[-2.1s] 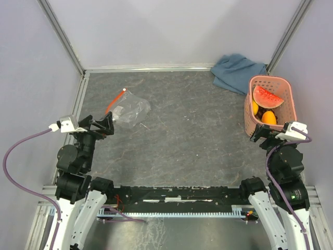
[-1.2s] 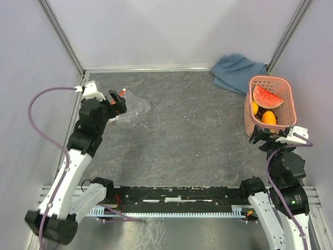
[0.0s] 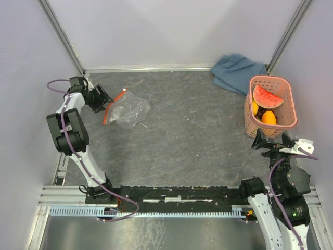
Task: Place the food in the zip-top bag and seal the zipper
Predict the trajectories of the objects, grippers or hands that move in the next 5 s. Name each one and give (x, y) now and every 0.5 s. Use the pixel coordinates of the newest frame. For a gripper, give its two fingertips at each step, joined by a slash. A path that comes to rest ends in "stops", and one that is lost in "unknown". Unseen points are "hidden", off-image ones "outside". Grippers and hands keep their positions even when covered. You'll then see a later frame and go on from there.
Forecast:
clear zip-top bag with orange zipper: (128, 110) (131, 110) (136, 109) (146, 119) (158, 121) (170, 122) (181, 133) (183, 135) (185, 134) (184, 134) (183, 129)
robot's left gripper: (106, 109)/(114, 102) (115, 107)/(116, 105) (124, 102)/(124, 102) (139, 111)/(139, 111) (157, 117)/(157, 117) (171, 116)/(171, 116) (180, 124)/(180, 124) (184, 125)/(186, 126) (171, 120)/(185, 125) (172, 123)/(175, 124) (166, 107)/(166, 107)
robot's right gripper: (259, 127)/(281, 131) (255, 127)/(277, 130) (234, 125)/(253, 124) (212, 122)/(225, 120) (195, 123)/(206, 123) (180, 113)/(193, 115) (177, 114)/(188, 116) (186, 117)/(186, 117) (187, 118)/(187, 118) (189, 119)/(189, 119) (199, 118)/(199, 118)

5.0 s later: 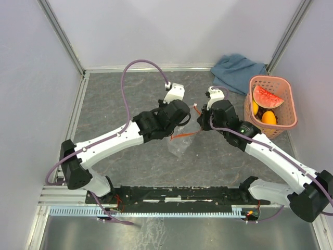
clear zip-top bag with orange zipper: (183, 130) (183, 125) (176, 127) (167, 126) (161, 123) (156, 118) (155, 118) (157, 120) (158, 121) (159, 122) (160, 123)
watermelon slice: (267, 98) (267, 98) (267, 98) (267, 98) (267, 98) (267, 98) (267, 99) (266, 100) (262, 98) (261, 98) (260, 100)
robot's left gripper: (167, 110)/(167, 110) (161, 105)/(161, 105) (159, 110)/(159, 110) (157, 108)/(157, 108) (152, 106)/(152, 106) (142, 101)/(142, 101) (146, 103)/(146, 103) (147, 104)/(147, 104) (148, 106)/(148, 106) (150, 107)/(150, 107) (151, 107)/(151, 107)
robot's right gripper: (198, 119)/(198, 119) (199, 114)/(199, 114) (188, 119)/(194, 117) (207, 103)/(218, 100) (242, 88)/(255, 90) (263, 90)/(279, 95) (258, 93)/(274, 95) (253, 99)/(267, 100) (257, 97)/(264, 98) (257, 96)/(264, 98) (256, 97)/(265, 101)

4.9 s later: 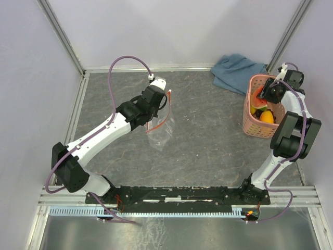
clear zip-top bag with orange zipper: (160, 123) (162, 124) (163, 124) (164, 125) (166, 126) (168, 126) (163, 120) (168, 122) (171, 125) (171, 126) (170, 123)
watermelon slice: (260, 99) (260, 102) (260, 102) (259, 99) (256, 91) (241, 90) (218, 101) (200, 118) (193, 126) (189, 129) (190, 128)
robot's left gripper: (151, 107)/(151, 107) (151, 108)/(151, 108) (152, 108)/(152, 108) (153, 108)/(153, 108) (157, 111)/(157, 111) (159, 111)/(159, 111) (155, 106)/(155, 106) (162, 109)/(162, 109) (167, 113)/(167, 113) (168, 117)/(168, 117) (176, 123)/(176, 123)
robot's right gripper: (258, 96)/(265, 99) (253, 102)/(264, 107) (252, 102)/(263, 107) (253, 102)/(262, 107) (257, 94)/(268, 100) (229, 91)/(241, 93) (206, 103)/(214, 105) (188, 124)/(193, 123) (179, 135)/(183, 135) stops

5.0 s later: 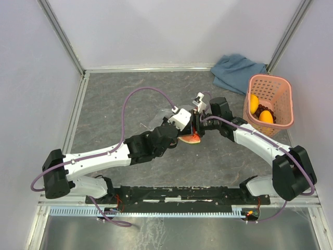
clear zip-top bag with orange zipper: (170, 123) (178, 123) (188, 123) (193, 123) (193, 124) (189, 124) (187, 124) (183, 127) (181, 129) (179, 128) (177, 124)
watermelon slice: (189, 128) (192, 127) (196, 125) (200, 123) (201, 124) (197, 122) (193, 119) (189, 122) (184, 125) (180, 125) (177, 124)
robot's left gripper: (176, 123)/(176, 123) (181, 128)/(181, 128) (187, 126)/(187, 126) (194, 126)/(194, 126) (192, 129)/(192, 129) (183, 126)/(183, 126) (182, 122)/(182, 122) (183, 123)/(183, 123) (182, 123)/(182, 123) (174, 123)/(174, 123) (172, 123)/(172, 123)
robot's right gripper: (176, 135)/(182, 136) (179, 131)/(187, 132) (185, 132)/(194, 131) (190, 130)/(200, 129) (195, 129)/(206, 129) (188, 128)/(198, 128) (183, 125)/(193, 125) (182, 122)/(193, 124) (179, 124)/(192, 125) (184, 120)/(196, 118) (185, 124)/(186, 123)

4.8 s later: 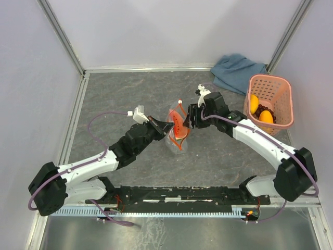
clear zip-top bag with orange zipper: (178, 128) (176, 121) (175, 114) (173, 114) (171, 114) (170, 121) (165, 123) (163, 123) (161, 121) stops
watermelon slice: (178, 126) (176, 121) (173, 117) (168, 116) (165, 116) (168, 124) (161, 125) (160, 125) (158, 124) stops
robot's left gripper: (173, 123)/(173, 123) (169, 123)/(169, 123) (161, 105)/(161, 105) (161, 111)/(161, 111) (163, 100)/(163, 100) (158, 111)/(158, 111) (158, 111)/(158, 111) (156, 110)/(156, 110) (155, 109)/(155, 109) stops
robot's right gripper: (184, 124)/(193, 123) (185, 123)/(185, 123) (189, 108)/(189, 108) (190, 112)/(190, 112) (190, 111)/(190, 111) (187, 114)/(187, 114) (188, 109)/(196, 107) (238, 93)/(251, 95) (262, 95)/(276, 102) (261, 106)/(276, 113) (259, 114)/(274, 121)

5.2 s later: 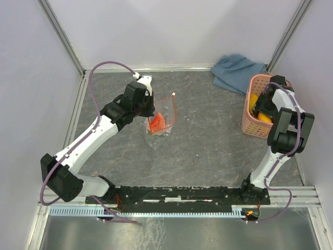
pink plastic basket: (267, 105) (262, 106) (260, 107) stops
orange mango: (264, 118) (258, 118) (257, 116) (260, 114) (257, 113) (255, 116) (253, 118) (253, 119) (254, 119) (254, 119) (256, 117)
yellow fruit: (253, 104) (248, 104) stops
dark purple grapes: (263, 113) (259, 115) (258, 116) stops
robot's left gripper: (154, 108)/(154, 108) (154, 109)/(154, 109) (155, 109)/(155, 109) (158, 112)/(158, 112) (163, 116)/(163, 116) (164, 118)/(164, 118) stops
robot's right gripper: (257, 116)/(272, 122) (251, 118)/(261, 123) (251, 111)/(261, 116) (258, 101)/(269, 107) (250, 95)/(261, 99) (255, 102)/(266, 107) (247, 114)/(258, 119) (247, 118)/(261, 124) (247, 122)/(261, 127) (247, 123)/(259, 128) (251, 113)/(264, 118)

